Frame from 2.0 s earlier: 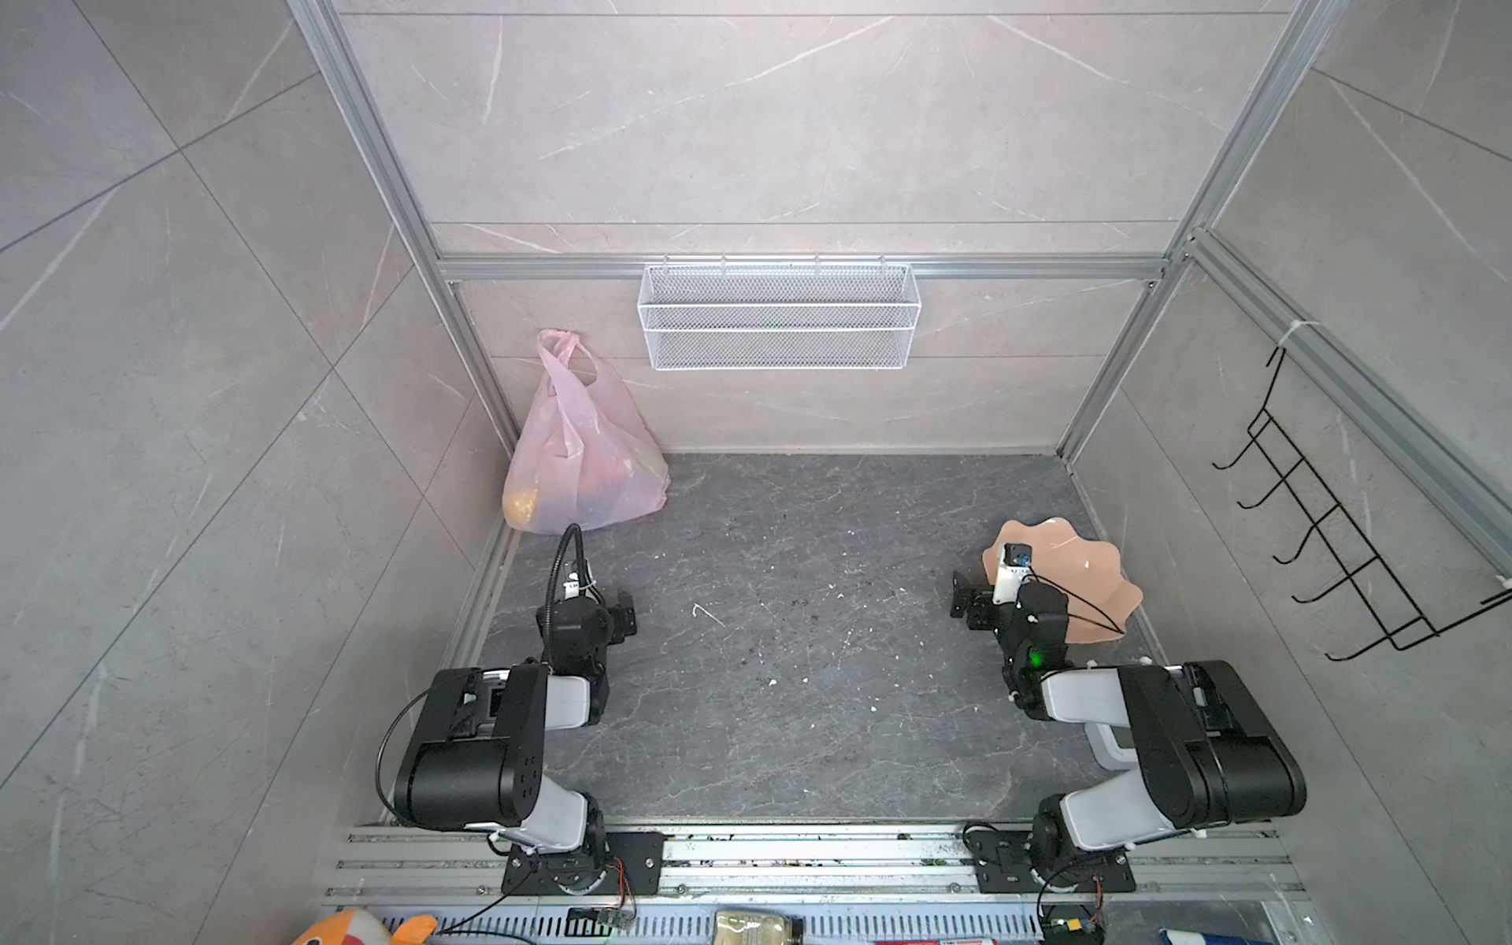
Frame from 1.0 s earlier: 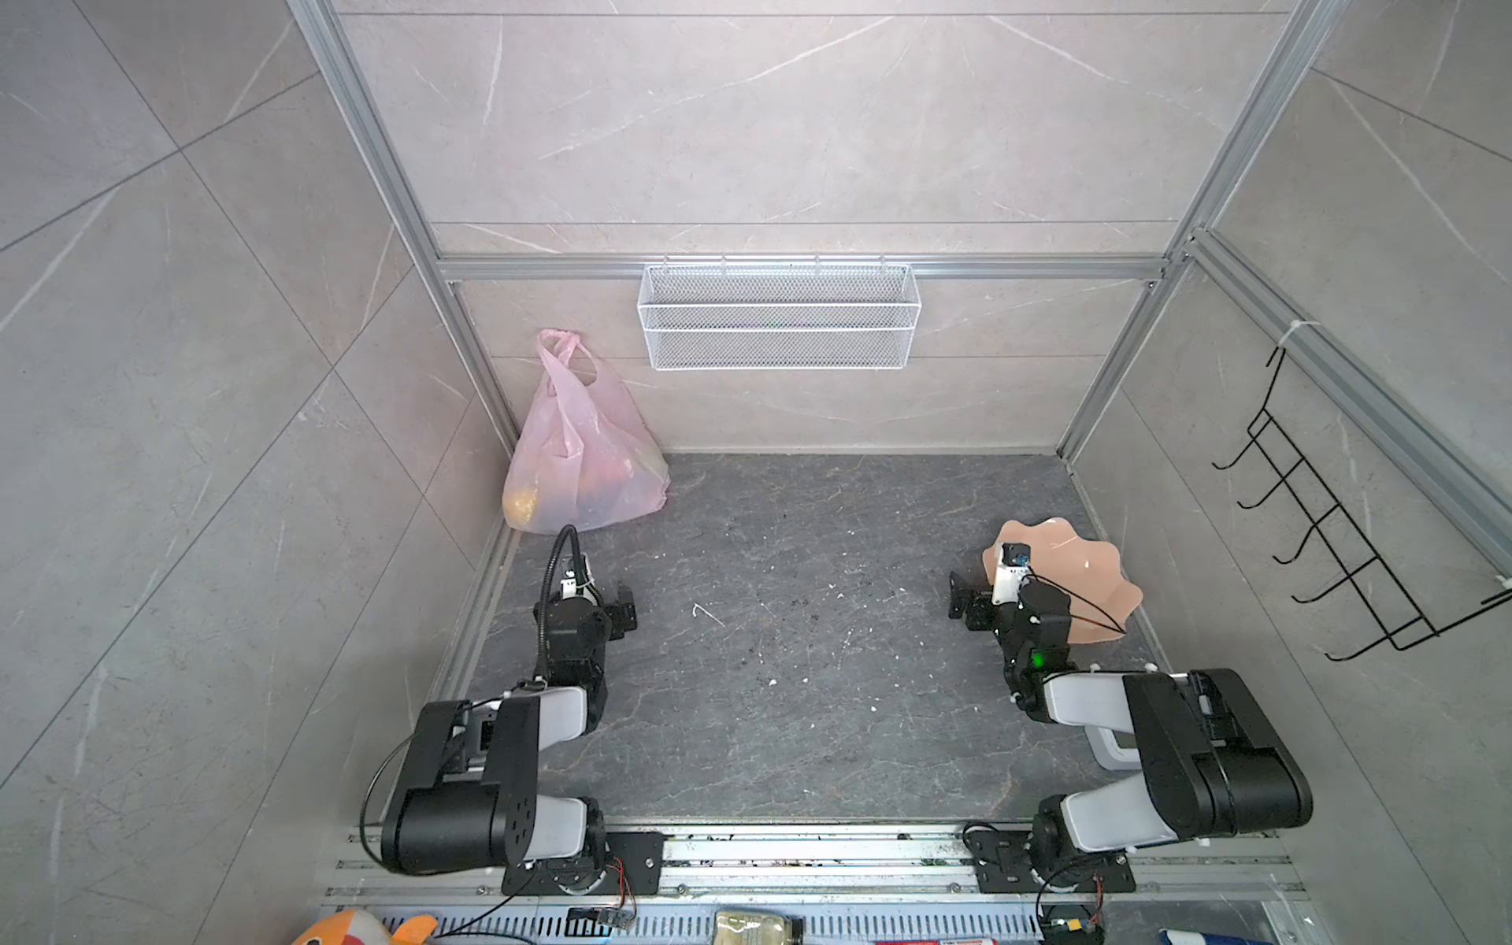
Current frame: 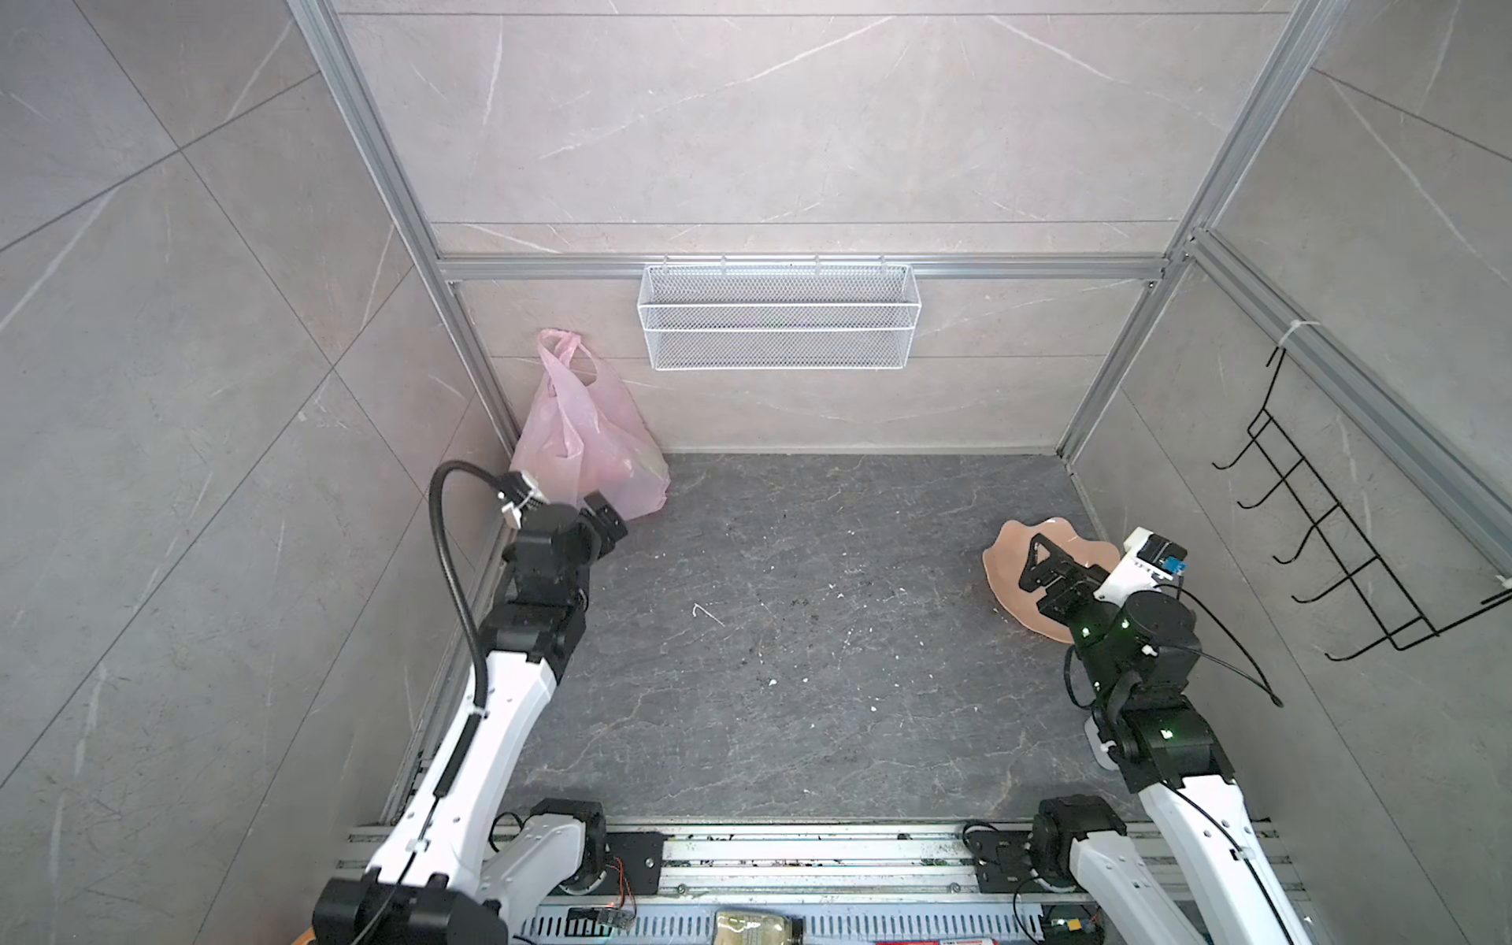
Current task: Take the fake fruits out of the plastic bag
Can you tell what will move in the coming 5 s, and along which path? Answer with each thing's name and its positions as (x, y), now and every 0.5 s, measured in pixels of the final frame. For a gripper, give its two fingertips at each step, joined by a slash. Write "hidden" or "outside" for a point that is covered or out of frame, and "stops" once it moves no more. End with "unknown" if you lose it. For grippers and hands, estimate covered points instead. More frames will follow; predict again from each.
pink plastic bag: (583, 449) (583, 449) (583, 449) (588, 454) (605, 456) (710, 481) (790, 524) (823, 576) (828, 587) stops
yellow lemon: hidden hidden hidden (517, 503) hidden hidden hidden (747, 632) stops
left gripper: (595, 494)/(624, 529) (585, 411)/(600, 443) (598, 373)/(605, 404) (593, 397)/(600, 421) (609, 402)/(617, 425) (716, 439)/(723, 459) (793, 480)/(799, 501) (822, 509)/(824, 543) (792, 545)/(787, 591) (774, 572)/(767, 619) (800, 563)/(794, 603)
right gripper: (1037, 536)/(1023, 586) (1014, 551)/(1010, 599) (987, 567)/(990, 612) (983, 569)/(985, 612) (990, 579)/(995, 617) (1000, 583)/(1001, 621) (999, 583)/(999, 621) (976, 579)/(982, 618) (867, 555)/(875, 598) (847, 528)/(847, 566) (879, 533)/(877, 559)

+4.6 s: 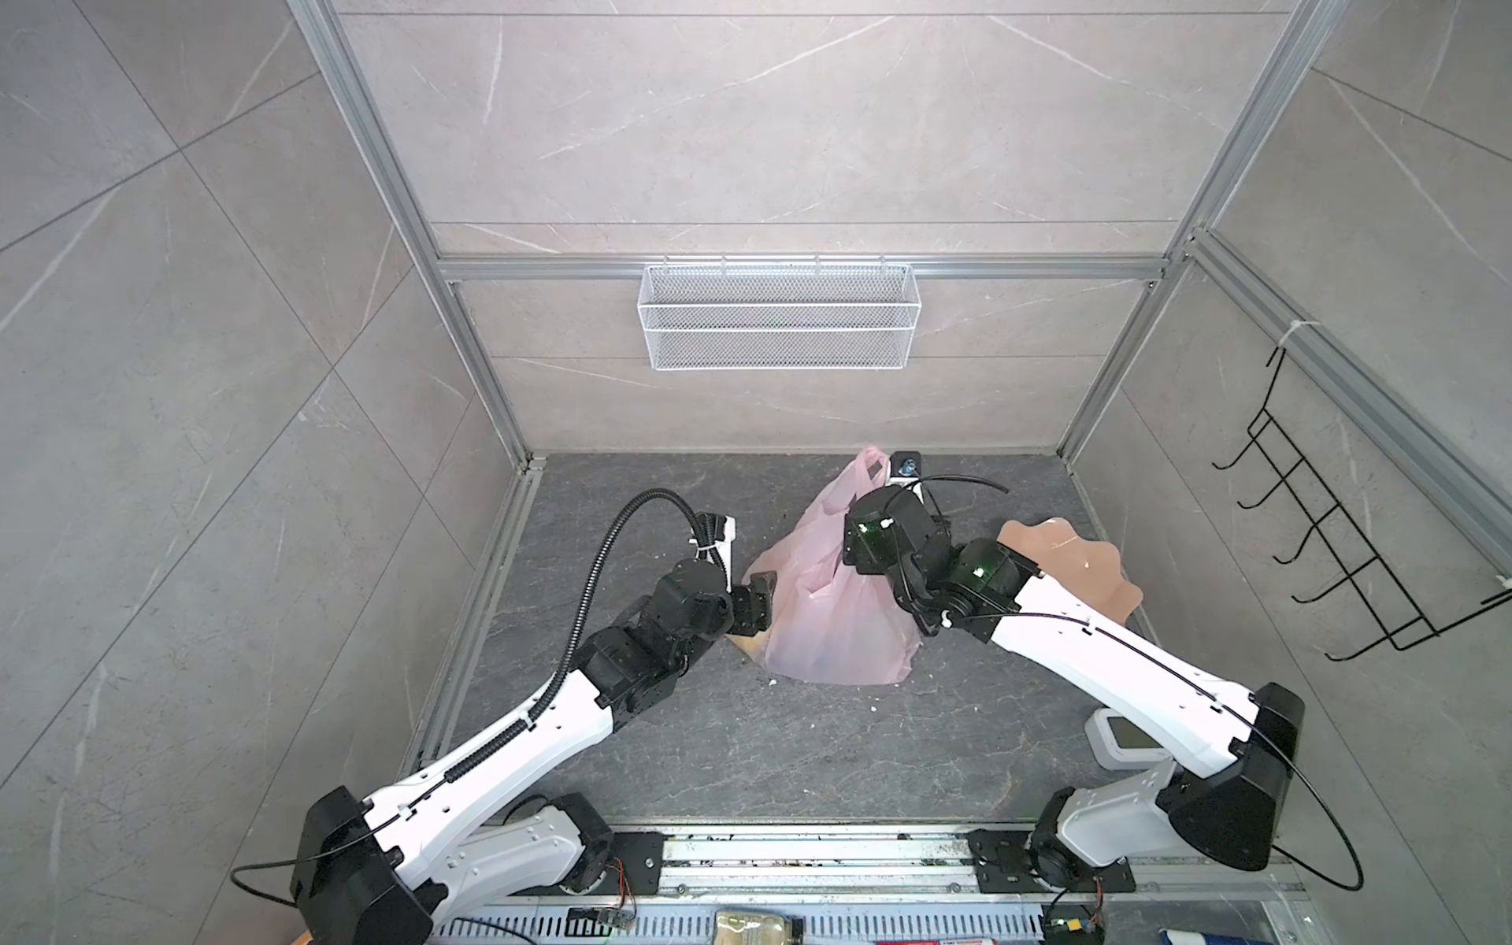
pink plastic bag: (832, 591) (833, 591) (828, 569) (820, 537) (811, 505) (802, 538) stops
yellow banana: hidden (841, 584) hidden hidden hidden (794, 522) (792, 524) (791, 524) (795, 521) hidden (794, 524)
yellow lemon: (751, 640) (749, 633) (747, 613) (745, 587) (742, 561) hidden hidden hidden hidden hidden (749, 581)
left gripper: (772, 576)/(765, 624) (810, 559)/(804, 595) (801, 520)/(799, 549) (770, 471)/(771, 493) (739, 422)/(743, 437) (700, 557)/(705, 569) (703, 575)/(708, 597) (720, 580)/(725, 604) (838, 543)/(843, 570) (827, 509)/(828, 534) (808, 499)/(804, 523)
right gripper: (853, 522)/(850, 558) (888, 536)/(886, 559) (901, 520)/(899, 539) (903, 489)/(901, 507) (905, 458)/(902, 474) (888, 576)/(888, 593) (888, 585)/(890, 612) (886, 584)/(889, 612) (890, 580)/(892, 610) stops

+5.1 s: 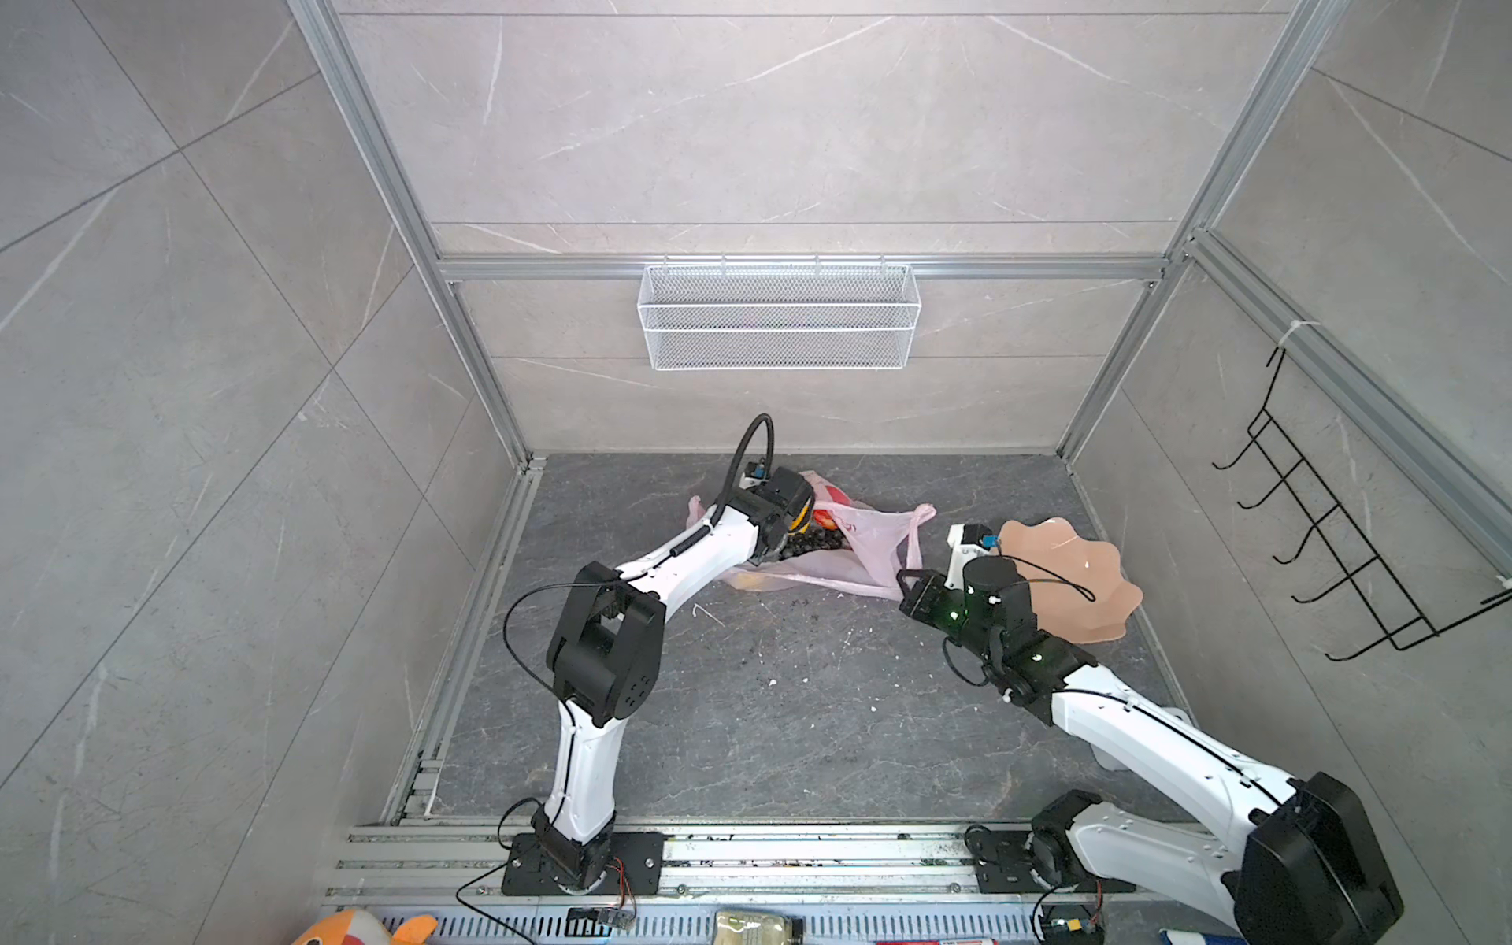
pink plastic bag: (810, 539) (796, 558) (801, 553) (796, 549) (791, 548) (781, 554) (798, 565) (804, 568) (805, 567) (805, 565) (820, 562)
yellow banana: (794, 524) (747, 558) (758, 558) (764, 552) (764, 554) (766, 553) (806, 551) (818, 552) (815, 554) stops
red fake fruit: (824, 517) hidden hidden hidden hidden (805, 542) (837, 550) stops
dark grape bunch: (813, 541) (784, 555) (791, 555) (791, 557) (791, 554) (791, 550) hidden hidden hidden hidden hidden
orange fake fruit: hidden hidden (749, 536) (751, 529) (754, 536) (763, 541) (797, 548) hidden hidden hidden hidden
beige round fruit: hidden (737, 543) (742, 553) (744, 551) (747, 550) (750, 548) (771, 550) hidden hidden hidden hidden
left gripper: (806, 498)/(801, 522) (716, 534)/(718, 553) (732, 541)/(732, 560) (734, 536)/(734, 555) (738, 542)/(738, 561) (736, 550)/(736, 568) (725, 538)/(725, 555) (715, 544)/(716, 560) (707, 559)/(709, 574) (700, 574)/(702, 588) (744, 591)/(747, 607)
right gripper: (900, 574)/(905, 607) (884, 595)/(895, 628) (903, 567)/(903, 607) (825, 551)/(830, 588) (795, 519)/(804, 554) (811, 503)/(821, 530) (862, 530)/(868, 549) (881, 531)/(888, 548) (884, 520)/(894, 538) (887, 509)/(900, 528) (893, 489)/(898, 513)

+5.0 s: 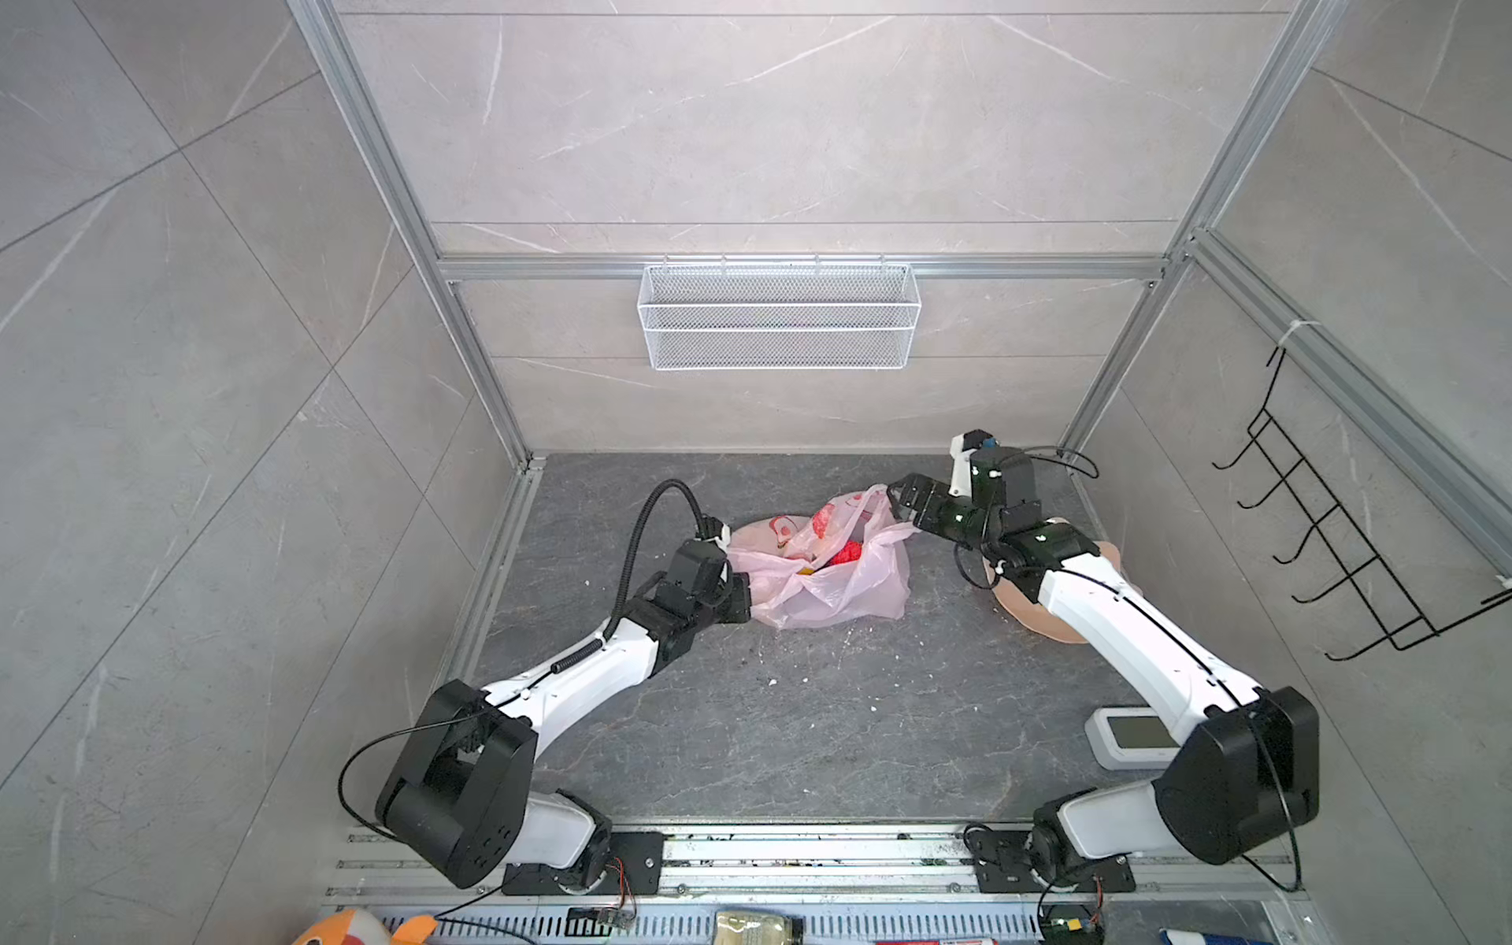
pink plastic bag: (820, 562) (821, 566) (827, 570) (831, 570) (832, 569) (829, 572) (825, 572) (804, 568) (800, 576) (799, 584) (798, 590)
red fake fruit: (846, 555) (850, 556) (850, 559) (850, 560) (850, 562) (844, 564) (843, 562) (845, 559) (841, 571) (832, 588) (830, 591)
dark grape bunch: hidden hidden (839, 581) (839, 581) (841, 581) hidden hidden hidden (817, 593) (811, 601) hidden
left gripper: (744, 591)/(747, 607) (740, 596)/(741, 612) (717, 590)/(719, 605) (715, 588)/(717, 602) (725, 595)/(727, 609) (725, 595)/(728, 610) (725, 595)/(728, 610) (703, 586)/(706, 600) (712, 575)/(715, 589) (734, 568)/(737, 584) (729, 573)/(731, 589)
right gripper: (893, 489)/(898, 513) (893, 526)/(892, 563) (921, 565)/(923, 591) (925, 566)/(935, 597) (909, 553)/(910, 595) (828, 540)/(843, 580) (838, 521)/(852, 559) (868, 533)/(869, 563) (871, 560)/(878, 585) (861, 582)/(871, 609) (867, 587)/(878, 617)

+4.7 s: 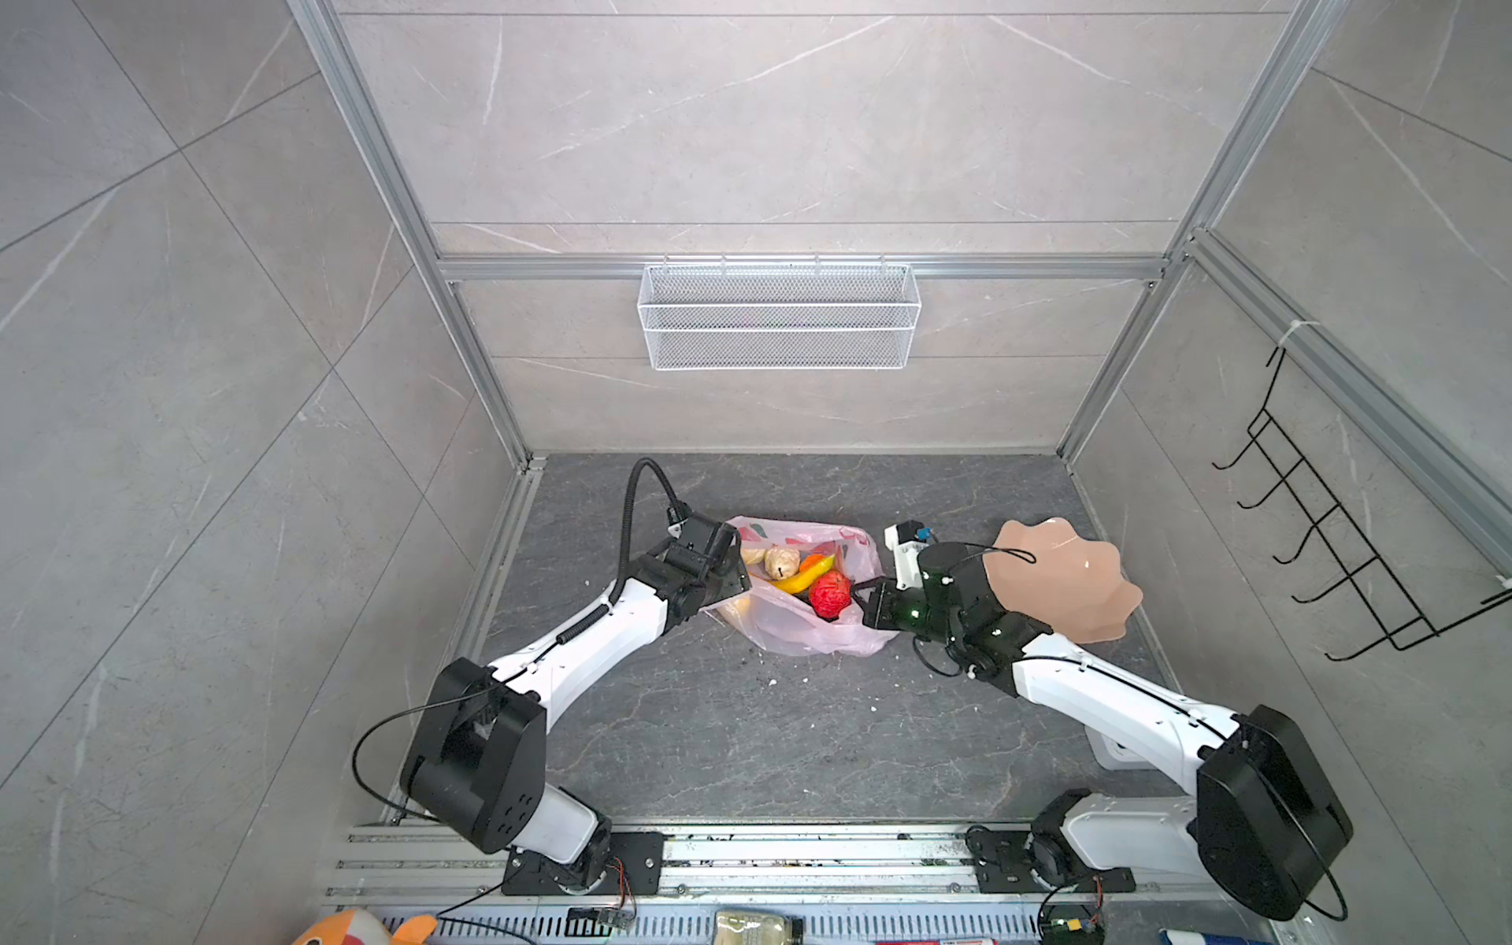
left gripper: (742, 567)/(744, 584) (723, 577)/(725, 592) (703, 594)/(705, 608) (699, 624)/(703, 639) (743, 633)/(744, 650) (747, 639)/(745, 655) (761, 617)/(756, 637) (782, 581)/(775, 607) (723, 550)/(721, 567) (717, 541)/(717, 558) (737, 546)/(737, 565)
right gripper: (858, 588)/(867, 617) (871, 587)/(883, 617) (886, 577)/(901, 606) (895, 545)/(910, 569) (875, 538)/(876, 568) (867, 555)/(866, 592) (872, 565)/(871, 598) (879, 576)/(877, 602) (895, 588)/(893, 612) (897, 596)/(897, 618) (872, 598)/(874, 624)

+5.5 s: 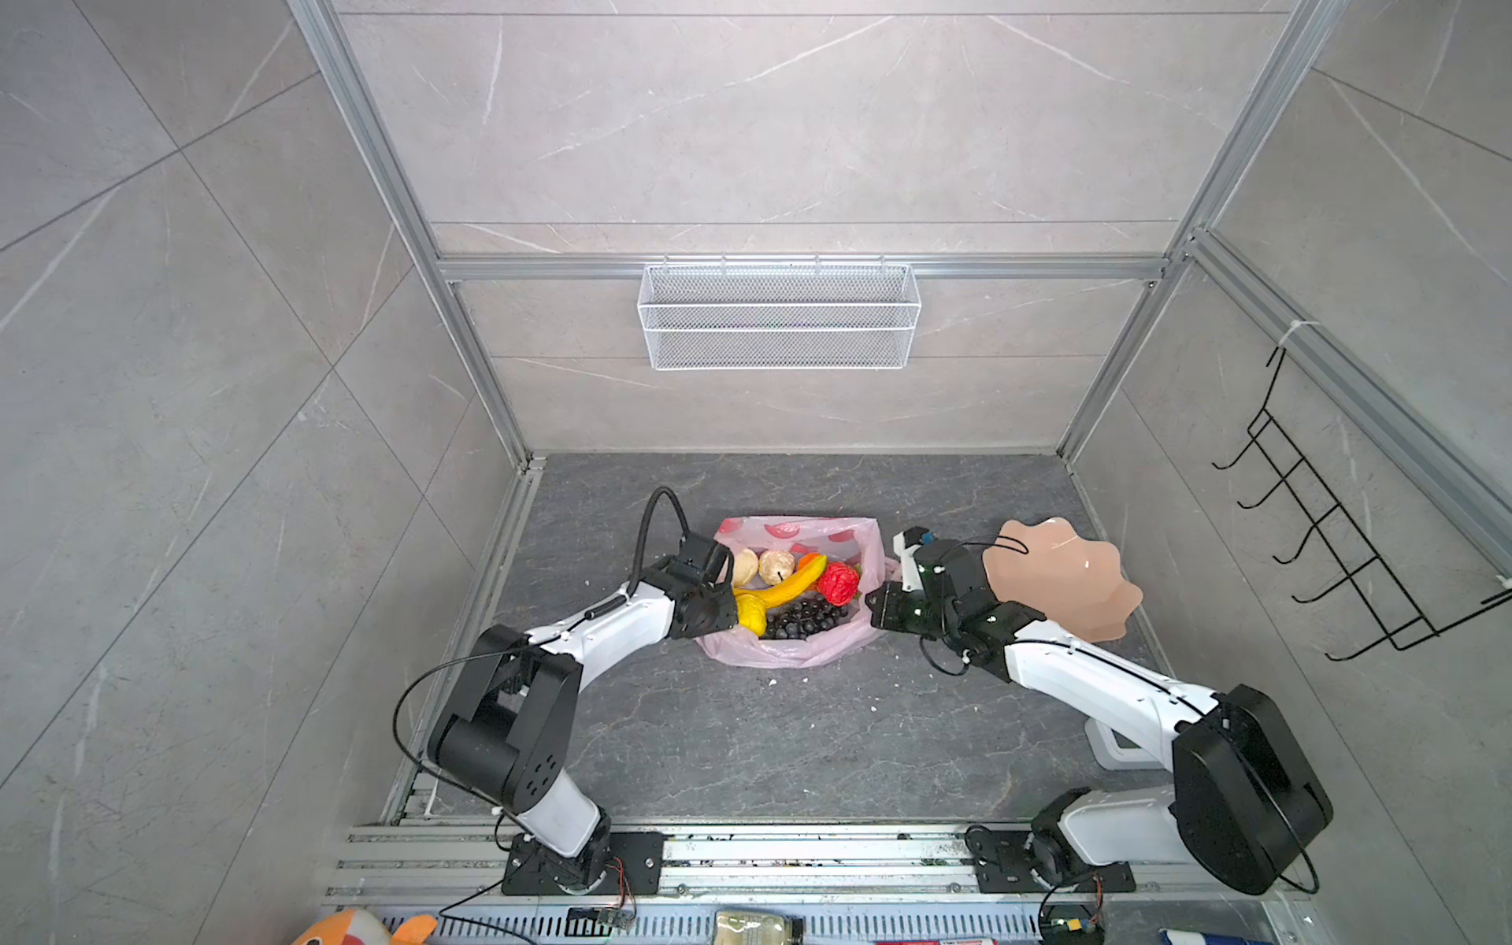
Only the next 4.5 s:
pink plastic bag: (791, 591) (798, 589) (790, 593) (760, 595) (710, 582) (716, 602) (722, 595) stops
yellow banana: (787, 584) (787, 587) (779, 589) (752, 588) (697, 579) stops
red fake fruit: (839, 584) (839, 584) (831, 583) (803, 578) (747, 566) (751, 568) (755, 566) (755, 563) stops
green fake fruit: hidden hidden (857, 575) (833, 567) (771, 553) (773, 559) (776, 556) (772, 548) (756, 537) (763, 534)
dark grape bunch: (806, 617) (807, 614) (808, 612) hidden (719, 608) (726, 612) (732, 610) stops
yellow lemon: (749, 614) (749, 616) (739, 613) (712, 607) (666, 609) (670, 619) (679, 616) stops
orange fake fruit: (806, 560) (806, 561) (806, 562) hidden (718, 554) (719, 563) (722, 560) stops
beige round fruit: (775, 565) (772, 568) (760, 575) (730, 580) (685, 561) stops
beige round fruit: (742, 565) (739, 569) (737, 572) hidden (651, 566) stops
left gripper: (730, 605)/(730, 619) (727, 613)/(727, 627) (707, 618)/(709, 633) (669, 617)/(673, 631) (642, 607)/(647, 621) (654, 630)/(659, 645) (667, 621)/(671, 638) (666, 623)/(671, 640) (654, 625)/(659, 641) (671, 626)/(676, 642)
right gripper: (869, 598)/(874, 621) (876, 568)/(877, 598) (882, 557)/(881, 586) (869, 557)/(867, 579) (797, 534)/(794, 557) (803, 553)/(801, 578) (803, 558)/(803, 586) (799, 562)/(799, 585) (770, 548)/(770, 572) (782, 554)/(784, 577)

